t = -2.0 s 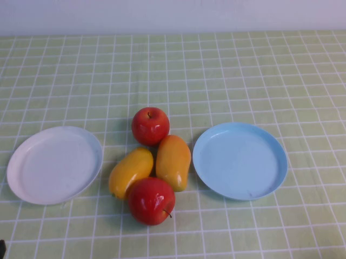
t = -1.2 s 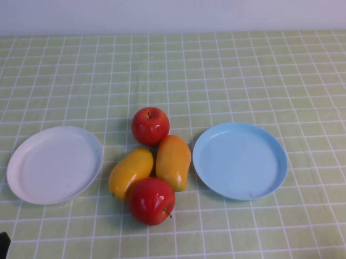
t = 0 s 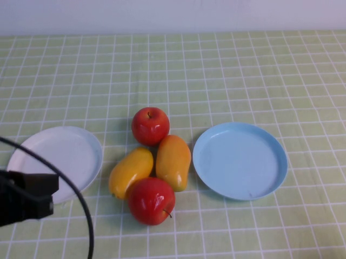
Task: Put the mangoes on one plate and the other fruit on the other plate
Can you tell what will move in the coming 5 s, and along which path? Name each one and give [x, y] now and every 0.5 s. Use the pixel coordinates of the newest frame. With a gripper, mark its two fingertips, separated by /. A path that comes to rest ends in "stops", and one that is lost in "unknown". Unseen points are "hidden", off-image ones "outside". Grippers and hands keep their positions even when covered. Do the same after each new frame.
large red apple: [151, 201] [151, 201] [151, 201] [151, 201] [154, 203] [156, 193] [129, 174] [51, 161] [49, 163] [48, 164] [52, 159]
robot's left gripper: [51, 184]/[51, 184] [131, 191]/[131, 191] [143, 179]/[171, 200] [143, 177]/[173, 199] [144, 182]/[174, 203] [146, 183]/[171, 202] [128, 135]/[157, 150] [38, 145]/[68, 153] [29, 140]/[66, 148] [112, 99]/[145, 107] [144, 103]/[174, 108]

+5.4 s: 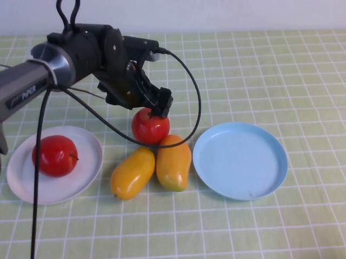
large red apple: [55, 155] [52, 160] [54, 157] [55, 156] [55, 156] [58, 152] [60, 143] [62, 132] stops
red apple: [150, 126] [150, 126] [149, 127] [99, 131] [46, 168] [30, 187] [36, 181] [35, 179] [37, 178] [39, 180] [39, 180]
robot's left gripper: [136, 106]/[166, 114] [140, 112]/[169, 119] [141, 112]/[166, 119] [105, 86]/[134, 94] [16, 158]/[51, 162] [17, 173]/[51, 174] [21, 162]/[55, 163] [12, 145]/[50, 148] outside outside outside

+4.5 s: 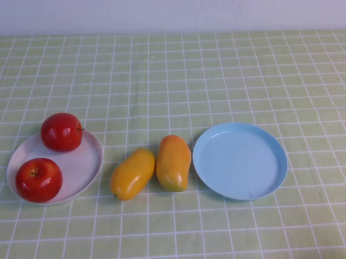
robot's right gripper: outside outside outside outside outside outside outside outside [312, 146]/[312, 146] [192, 153]/[205, 151] [160, 150]/[186, 146]

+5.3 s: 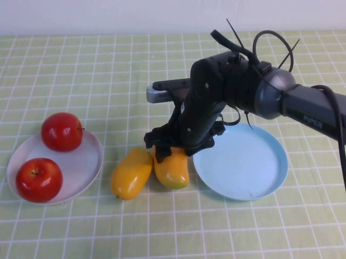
yellow mango: [132, 173] [131, 173] [132, 172] [134, 171] [137, 170] [136, 170] [136, 170] [137, 171] [138, 171] [168, 169] [206, 166]
orange mango: [171, 161] [169, 160] [169, 160] [182, 152] [202, 141] [218, 147] [234, 152] [238, 153] [238, 154] [246, 158] [256, 162]
robot's right gripper: [160, 159]/[185, 154] [153, 159]/[179, 153] [150, 168]/[180, 159] [151, 163]/[177, 156] [196, 141]/[225, 136] [214, 158]/[246, 150] [188, 125]/[222, 116] [119, 163]/[151, 150] [117, 180]/[145, 165] [156, 148]/[179, 131] [194, 165]/[217, 151]

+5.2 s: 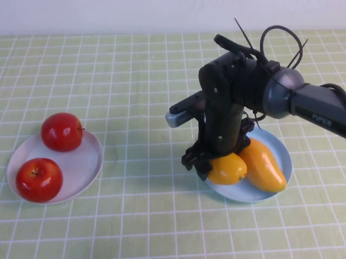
yellow mango: [222, 165] [230, 159] [233, 169] [227, 167] [225, 166] stops
orange mango: [260, 164] [268, 156] stops
robot's right gripper: [203, 174]/[225, 160] [206, 160]/[231, 148] [213, 168]/[242, 156] [214, 152]/[244, 140] [284, 172]/[285, 172] [309, 191]/[309, 191] outside outside outside outside outside

